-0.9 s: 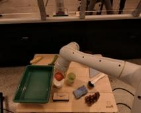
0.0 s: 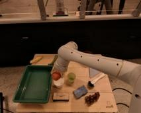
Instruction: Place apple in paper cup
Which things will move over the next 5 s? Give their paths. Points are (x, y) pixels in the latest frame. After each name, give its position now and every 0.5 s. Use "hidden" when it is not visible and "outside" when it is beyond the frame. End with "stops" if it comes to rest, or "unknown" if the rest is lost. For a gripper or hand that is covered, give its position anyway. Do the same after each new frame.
red apple: (56, 76) (59, 81) stops

